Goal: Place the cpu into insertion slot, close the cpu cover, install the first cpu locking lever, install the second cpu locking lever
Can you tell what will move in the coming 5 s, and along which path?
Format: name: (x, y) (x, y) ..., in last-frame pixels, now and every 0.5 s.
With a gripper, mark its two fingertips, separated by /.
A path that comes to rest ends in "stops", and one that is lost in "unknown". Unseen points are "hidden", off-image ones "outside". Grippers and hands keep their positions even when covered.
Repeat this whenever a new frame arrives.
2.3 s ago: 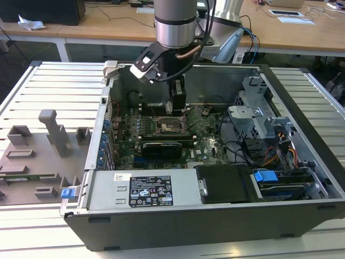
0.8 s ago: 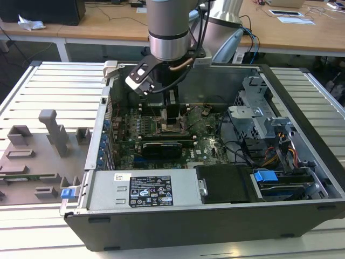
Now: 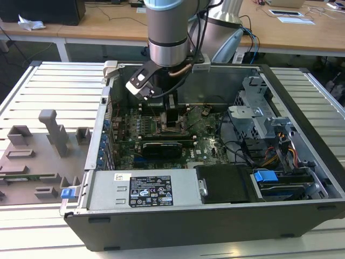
gripper: (171, 126)/(169, 115) (171, 128)/(169, 116) (171, 129)/(169, 117) (171, 130)/(169, 118) (171, 132)/(170, 120) stops

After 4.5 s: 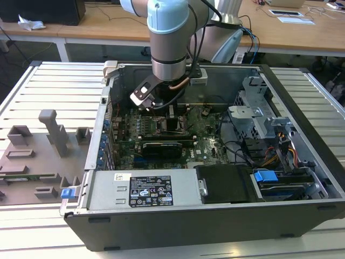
gripper: (171, 133)/(170, 121) (171, 133)/(170, 121) (171, 133)/(170, 122) (171, 134)/(170, 121) (171, 134)/(170, 121) (171, 132)/(170, 119) (172, 126)/(170, 116) (171, 118)/(171, 116) (172, 113)/(172, 113) (172, 109)/(172, 108) (172, 105)/(172, 105)

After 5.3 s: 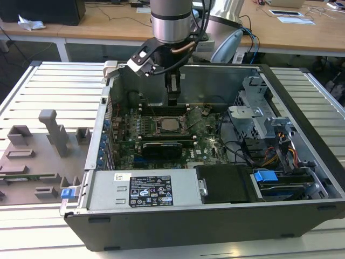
gripper: (172, 105)/(172, 105) (172, 105)/(172, 105) (172, 105)/(172, 105) (176, 105)/(176, 105) (183, 105)/(183, 105) (192, 105)/(192, 105) (199, 105)/(199, 105) (207, 105)/(207, 105) (210, 107)/(210, 107) (209, 108)/(208, 108) (207, 112)/(207, 111)

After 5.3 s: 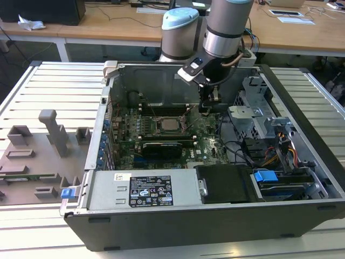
metal CPU cover frame: (190, 118) (187, 116) (184, 116) (182, 115) (179, 116) (173, 122) (170, 124) stops
gripper: (202, 112)/(202, 112) (198, 112)/(198, 112) (194, 112)/(194, 112) (191, 112)/(191, 112) (188, 112)/(188, 112) (187, 112)/(187, 112) (183, 112)/(183, 112) (180, 113)/(180, 113) (176, 113)/(176, 113) (172, 115)/(172, 115) (165, 119)/(164, 119)

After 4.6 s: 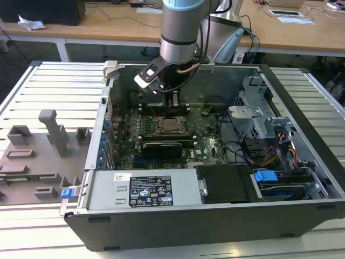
gripper: (170, 116)/(170, 116) (163, 120)/(163, 120) (160, 122)/(160, 122) (160, 123)/(160, 123) (160, 124)/(160, 124) (161, 123)/(161, 123) (166, 123)/(166, 123) (171, 120)/(171, 119) (172, 113)/(172, 113) (173, 108)/(173, 107) (174, 97)/(174, 97)

